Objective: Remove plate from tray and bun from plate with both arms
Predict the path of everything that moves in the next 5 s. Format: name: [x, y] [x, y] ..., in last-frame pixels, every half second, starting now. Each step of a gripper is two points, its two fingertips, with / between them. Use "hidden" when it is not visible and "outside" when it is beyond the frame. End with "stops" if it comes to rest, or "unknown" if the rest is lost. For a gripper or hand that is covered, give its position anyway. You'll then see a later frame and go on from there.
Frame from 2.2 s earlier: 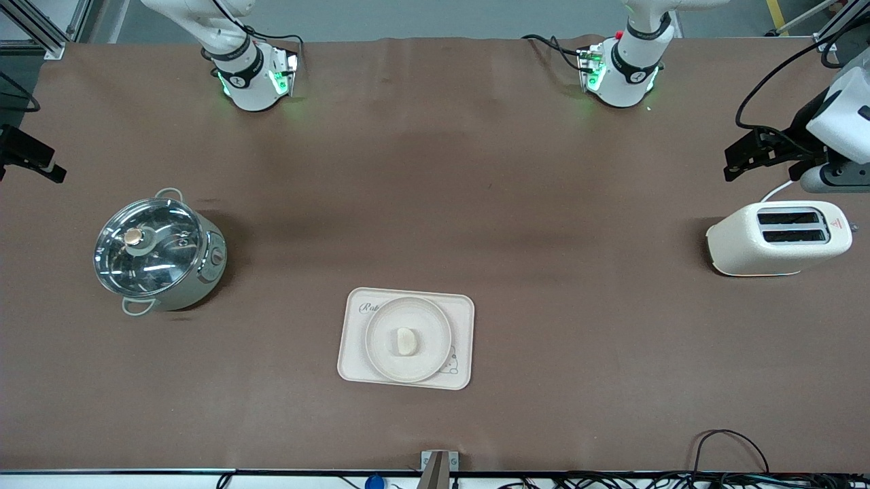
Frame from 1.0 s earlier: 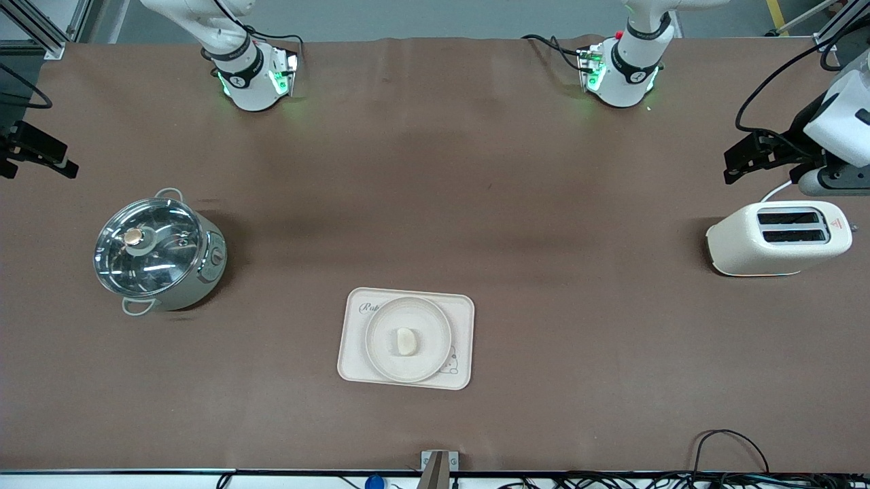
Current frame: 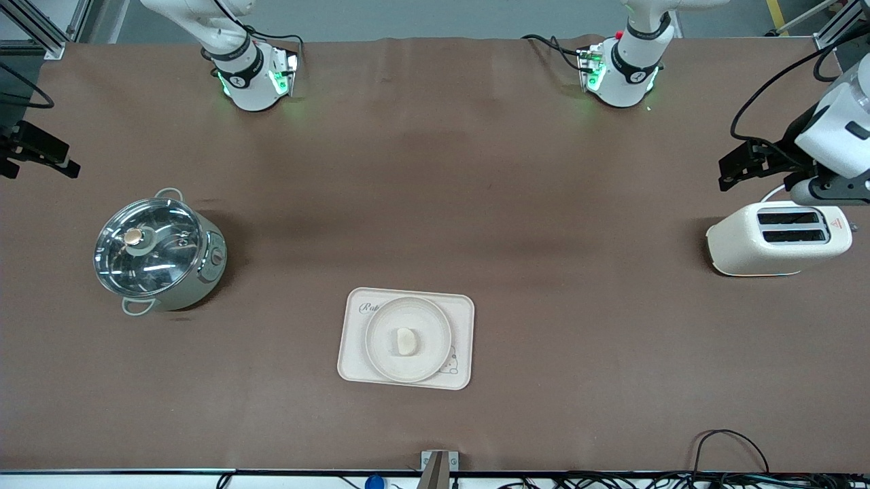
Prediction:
round cream plate: [408, 340] [408, 340] [408, 340] [408, 340] [408, 340] [408, 340] [408, 340] [413, 330] [419, 319] [420, 289] [421, 240]
small white bun: [405, 341] [405, 341] [405, 341] [405, 341] [405, 341] [405, 341] [405, 341] [411, 339] [418, 336] [421, 312] [425, 258]
robot's left gripper: [724, 186]/[783, 186] [716, 192]/[776, 193] [718, 192]/[778, 193] [717, 192]/[777, 193] [716, 192]/[776, 193] [719, 193]/[779, 193] [716, 194]/[775, 194] stops
robot's right gripper: [19, 173]/[76, 173] [16, 173]/[73, 173] [18, 172]/[75, 172] [143, 230]/[185, 231] [303, 302]/[336, 308] [340, 330]/[369, 338] [363, 333]/[381, 338] [374, 337]/[375, 337] [384, 335]/[385, 336] [379, 290]/[380, 289] [384, 235]/[386, 235]

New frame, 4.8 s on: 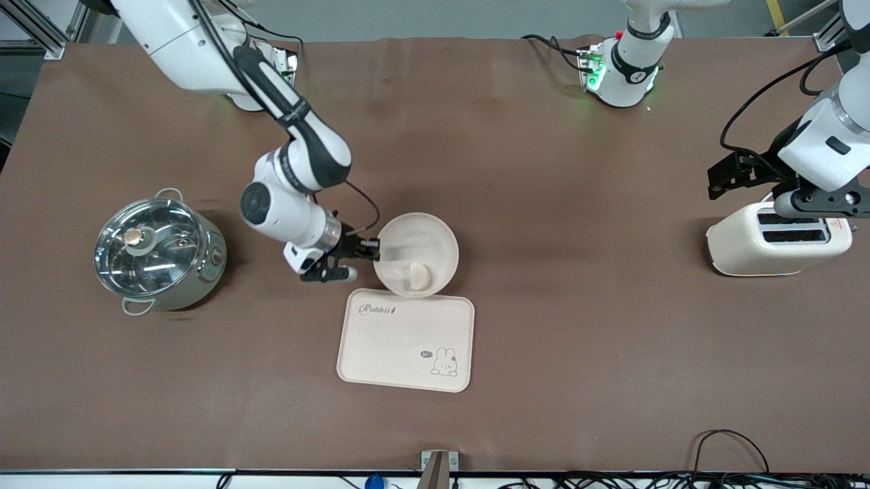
round cream plate: [416, 254] [426, 226] stops
small white bun: [419, 276] [431, 239] [436, 240] [436, 240] [436, 240] [436, 240] hidden hidden hidden hidden hidden
robot's left gripper: [713, 195]/[771, 196] [710, 195]/[768, 196] [668, 202]/[725, 204] [551, 236]/[599, 229] [460, 238]/[499, 222] [419, 235]/[450, 216] [427, 243]/[450, 229] [425, 246]/[445, 234] [430, 240]/[435, 238] [439, 235]/[443, 232] [525, 288]/[530, 285]
robot's right gripper: [376, 257]/[377, 257] [385, 230]/[391, 229] [349, 245]/[377, 243] [251, 277]/[286, 275] [109, 274]/[160, 271] outside/[59, 214] outside/[55, 174] outside/[54, 172] outside/[47, 170] outside/[49, 169] outside/[51, 169]

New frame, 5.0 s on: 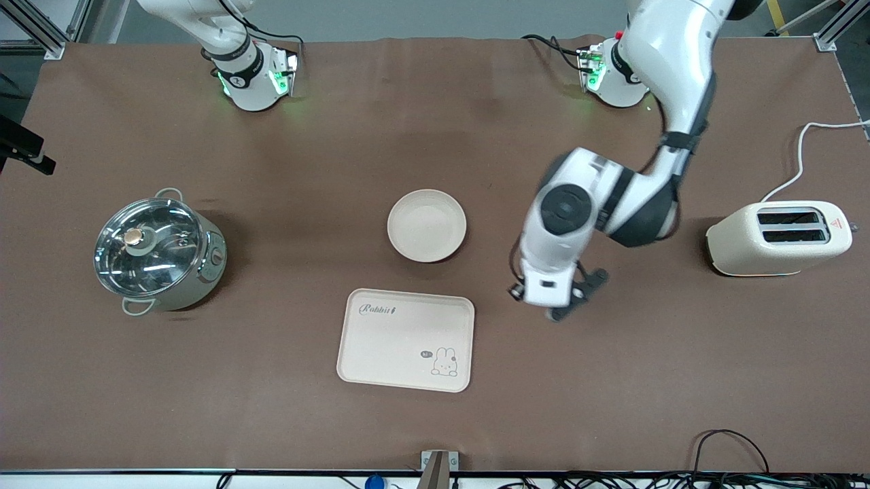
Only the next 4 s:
robot's left gripper: [530, 291]/[535, 287] [597, 309]/[602, 305] [613, 316]/[622, 308] [609, 337]/[637, 312] [647, 335]/[687, 315] [702, 269]/[756, 260] [722, 178]/[783, 175] [729, 160]/[791, 160] [728, 161]/[789, 162]

